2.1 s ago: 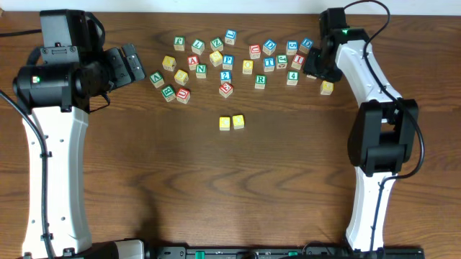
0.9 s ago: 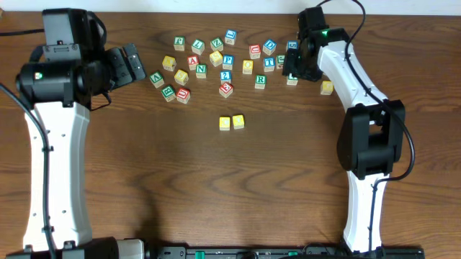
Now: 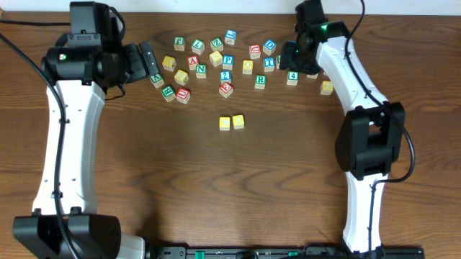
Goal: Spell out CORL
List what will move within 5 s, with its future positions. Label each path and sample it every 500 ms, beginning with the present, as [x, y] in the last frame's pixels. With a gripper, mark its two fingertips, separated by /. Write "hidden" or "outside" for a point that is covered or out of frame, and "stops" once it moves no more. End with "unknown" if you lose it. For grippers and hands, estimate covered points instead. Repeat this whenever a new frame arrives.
green R block: [260, 82] [260, 82] [260, 82] [260, 82] [262, 96] [259, 110] [253, 116] stops
robot's left gripper: [114, 73]/[152, 62] [98, 85]/[138, 74] [91, 86]/[131, 75] stops
robot's right gripper: [281, 64]/[299, 68] [250, 68]/[268, 68] [253, 78]/[267, 78] [257, 79]/[264, 79] [264, 91]/[270, 91] [250, 111]/[256, 111] [248, 113]/[255, 112] [246, 116]/[257, 115] [245, 116]/[258, 114] [249, 117]/[260, 116] [250, 116]/[258, 116]

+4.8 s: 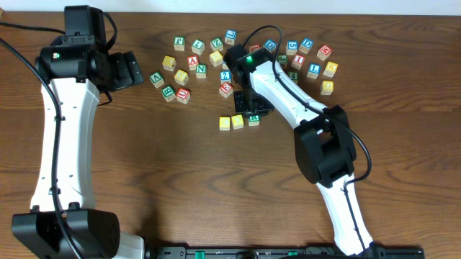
blue L block: [313, 71] [313, 71] [313, 71] [313, 71] [313, 71] [313, 71] [313, 71] [313, 71] [314, 71] [312, 65] [274, 94]
robot's right gripper: [250, 117]/[258, 116] [248, 117]/[260, 116] [243, 98]/[261, 97] [290, 40]/[309, 44] [308, 44]/[326, 50] [307, 57]/[323, 63] [307, 60]/[321, 64] [309, 66]/[322, 70] [312, 69]/[319, 71] [311, 62]/[318, 63] [269, 94]/[276, 94]

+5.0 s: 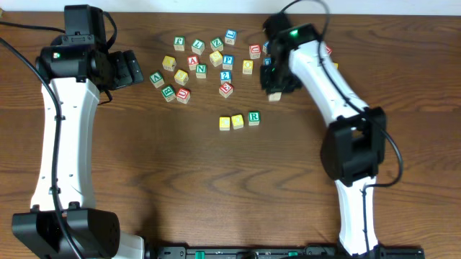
blue L block: [274, 94] [273, 111] [269, 117] [268, 120] stops
robot's left gripper: [90, 84]/[130, 73] [90, 83]/[130, 72] [90, 82]/[130, 70] [90, 82]/[130, 70] [90, 82]/[130, 70] [90, 82]/[130, 70] [104, 82]/[142, 70] [152, 90]/[174, 85] [175, 107]/[176, 107] [181, 111]/[183, 111] [192, 112]/[193, 112]
robot's right gripper: [269, 94]/[276, 94] [270, 111]/[276, 110] [265, 117]/[273, 116] [262, 120]/[276, 119] [262, 121]/[277, 120] [259, 112]/[274, 111] [265, 97]/[279, 97] [281, 108]/[293, 109] [283, 126]/[294, 126] [279, 123]/[290, 124] [273, 122]/[284, 122]

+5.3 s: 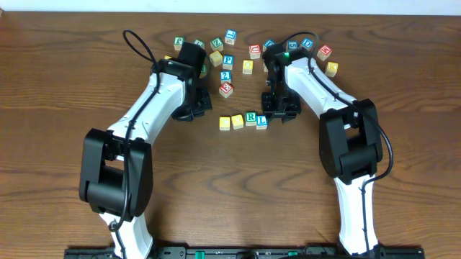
robot's left gripper: [196, 113]/[197, 113] [201, 112]/[202, 112] [201, 111]/[202, 111] [191, 106]/[192, 105] [143, 82]/[144, 82] [138, 82]/[139, 82] stops
robot's right gripper: [269, 121]/[281, 121] [264, 121]/[276, 121] [261, 121]/[274, 120] [263, 109]/[277, 108] [264, 121]/[265, 121] [251, 133]/[251, 133] [252, 141]/[252, 141] [252, 131]/[252, 131] [251, 132]/[251, 132] [244, 99]/[245, 99] [246, 105]/[246, 105]

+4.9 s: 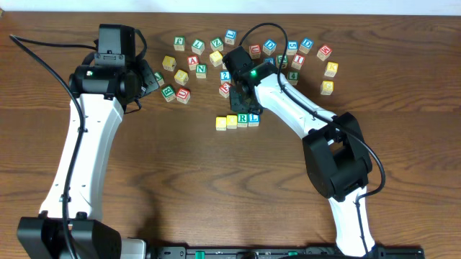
robot's right gripper: [246, 105]/[246, 105] [246, 108]/[247, 108] [248, 111]/[248, 111] [244, 109]/[244, 109] [237, 112]/[237, 112] [233, 109]/[234, 109] [232, 111]/[232, 111] stops

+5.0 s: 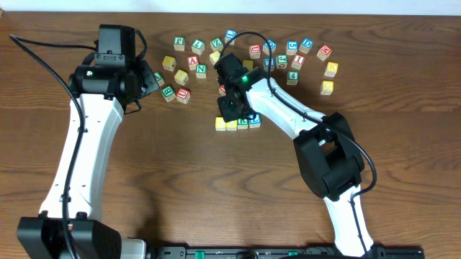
robot's left gripper: [138, 84]/[139, 84] [138, 84]/[139, 84] [138, 86]/[139, 85] [138, 86]/[139, 85] [138, 86]/[139, 85] [138, 86]/[139, 85] [138, 86]/[139, 85] [138, 86]/[139, 85] [138, 86]/[139, 85] [138, 86]/[139, 85] [125, 85]/[127, 85]
robot's right gripper: [232, 114]/[232, 114] [232, 110]/[232, 110] [240, 114]/[240, 114] [240, 112]/[240, 112] [252, 111]/[253, 111] [252, 110]/[252, 110] [274, 108]/[275, 108] [265, 115]/[266, 115] [260, 117]/[260, 117] [258, 116]/[261, 116] [230, 90]/[235, 90]

